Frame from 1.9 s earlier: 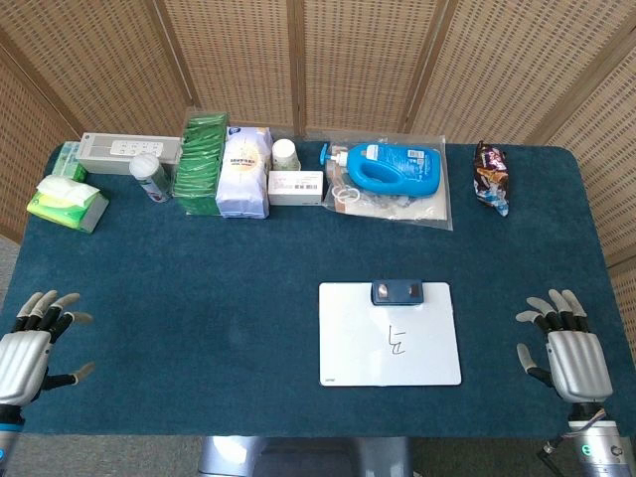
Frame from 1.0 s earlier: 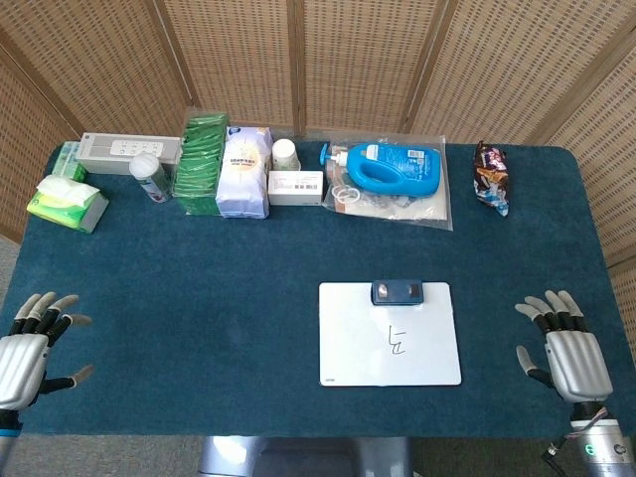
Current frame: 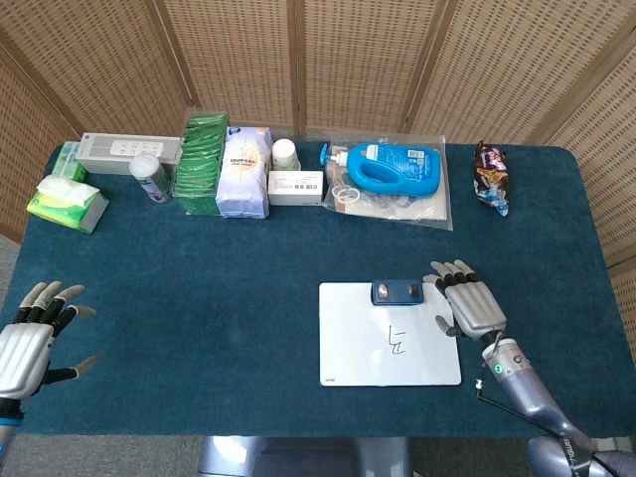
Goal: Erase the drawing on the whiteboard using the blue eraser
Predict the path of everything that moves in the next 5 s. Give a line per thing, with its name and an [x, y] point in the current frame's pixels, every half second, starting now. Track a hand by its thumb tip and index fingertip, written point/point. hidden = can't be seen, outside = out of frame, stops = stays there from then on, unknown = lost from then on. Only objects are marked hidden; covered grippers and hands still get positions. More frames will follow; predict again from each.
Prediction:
right robot hand: [437, 317]/[424, 279] [421, 311]/[408, 276] [416, 309]/[404, 273] [416, 307]/[405, 271] [418, 305]/[408, 272] [414, 307]/[405, 275] [414, 306]/[406, 275] [413, 306]/[407, 276] [414, 305]/[408, 277] [413, 302]/[408, 273] [407, 310]/[400, 281]

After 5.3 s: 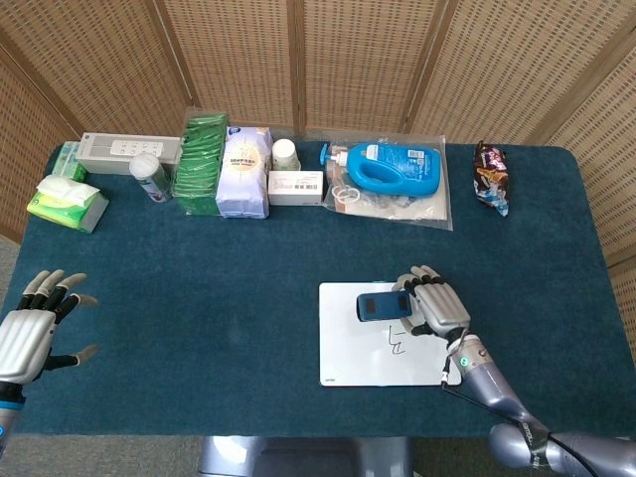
blue eraser: [385, 306] [386, 319] [392, 331] [388, 341] [397, 338] [401, 336] [399, 340] [400, 344] [408, 333] [403, 334] [401, 335]
right robot hand: [402, 319]/[394, 290] [405, 332]/[394, 302] [410, 342]/[399, 313] [408, 350]/[395, 322] [416, 347]/[404, 319] [420, 346]/[408, 317] [418, 350]/[406, 321] [419, 353]/[406, 325] [427, 343]/[415, 314] [422, 345]/[408, 310] [421, 346]/[406, 308]

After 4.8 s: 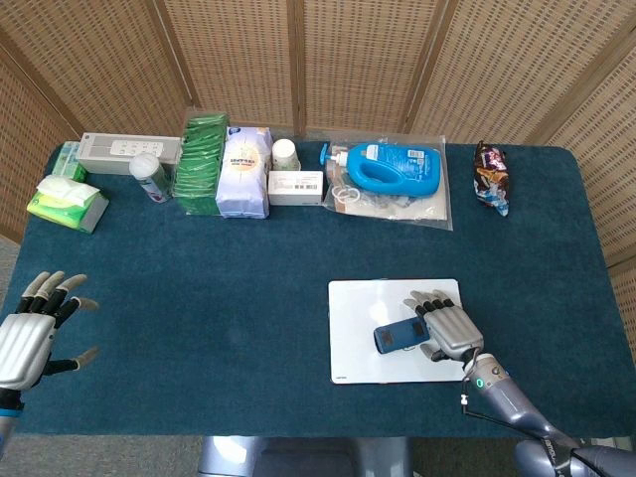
blue eraser: [401, 335] [401, 336] [399, 334] [392, 332] [396, 328] [415, 328] [386, 347] [392, 343] [416, 329] [398, 337] [411, 335]
right robot hand: [421, 346]/[404, 302] [420, 347]/[408, 317] [417, 345]/[405, 315] [411, 342]/[399, 313] [414, 339]/[404, 309] [434, 340]/[423, 310] [404, 357]/[392, 328] [411, 353]/[400, 324] [435, 341]/[424, 311] [417, 349]/[406, 319] [430, 347]/[419, 317]

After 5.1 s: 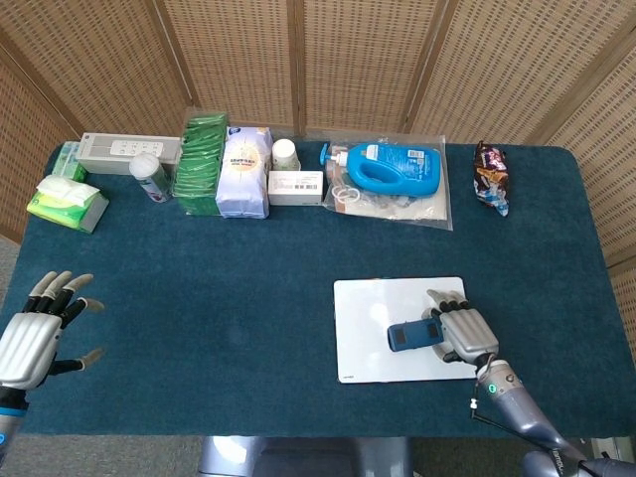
blue eraser: [415, 334] [410, 317] [397, 320] [421, 318] [420, 324] [404, 339] [416, 335] [422, 333] [408, 347] [413, 351] [421, 343]
right robot hand: [434, 346]/[423, 316] [428, 328]/[418, 299] [415, 332]/[405, 302] [439, 330]/[431, 301] [438, 337]/[429, 307] [423, 351]/[412, 321] [435, 347]/[425, 317] [441, 345]/[431, 315] [426, 359]/[415, 329] [431, 363]/[421, 333] [439, 355]/[429, 325]

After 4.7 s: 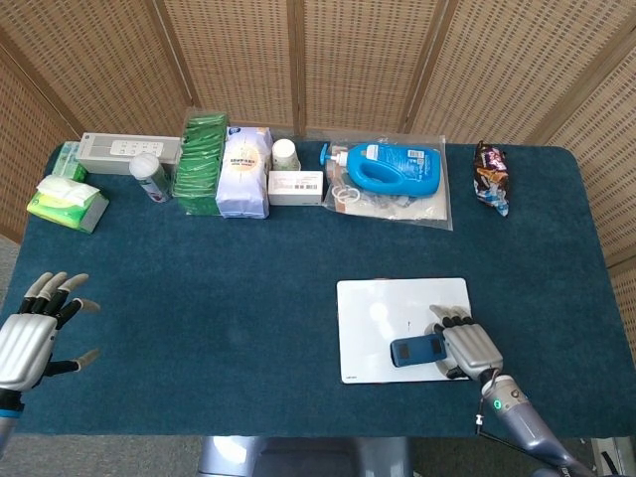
blue eraser: [418, 350] [423, 339] [397, 350] [395, 353] [408, 339] [413, 326] [387, 329] [403, 326] [419, 322] [412, 323] [414, 325]
right robot hand: [436, 362]/[426, 332] [441, 351]/[431, 320] [416, 362]/[404, 332] [413, 364]/[402, 334] [426, 350]/[416, 320] [431, 337]/[421, 307] [405, 340]/[394, 311] [421, 337]/[412, 308] [436, 334]/[428, 304] [430, 335]/[421, 305] [432, 337]/[423, 307]

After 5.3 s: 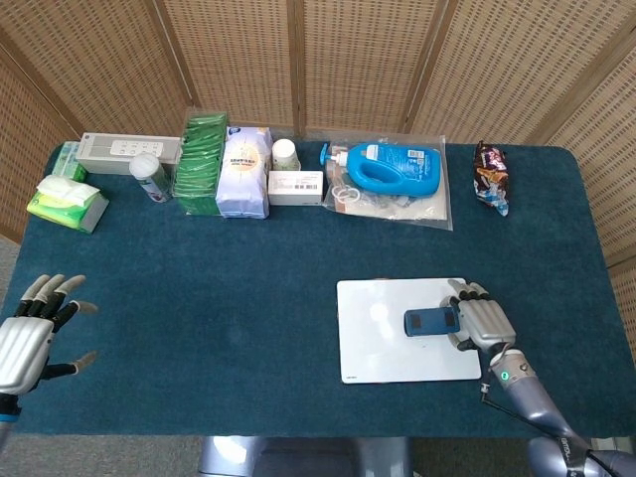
blue eraser: [432, 321] [419, 333] [414, 342] [431, 336] [430, 336] [413, 349] [437, 336] [433, 328] [419, 338] [421, 348] [435, 338]
right robot hand: [449, 334]/[441, 304] [438, 346]/[429, 315] [432, 354]/[423, 325] [448, 349]/[441, 319] [447, 349]/[439, 319] [431, 362]/[421, 331] [455, 349]/[447, 319] [451, 340]/[443, 310] [437, 350]/[428, 321] [438, 361]/[430, 331] [452, 351]/[444, 321]

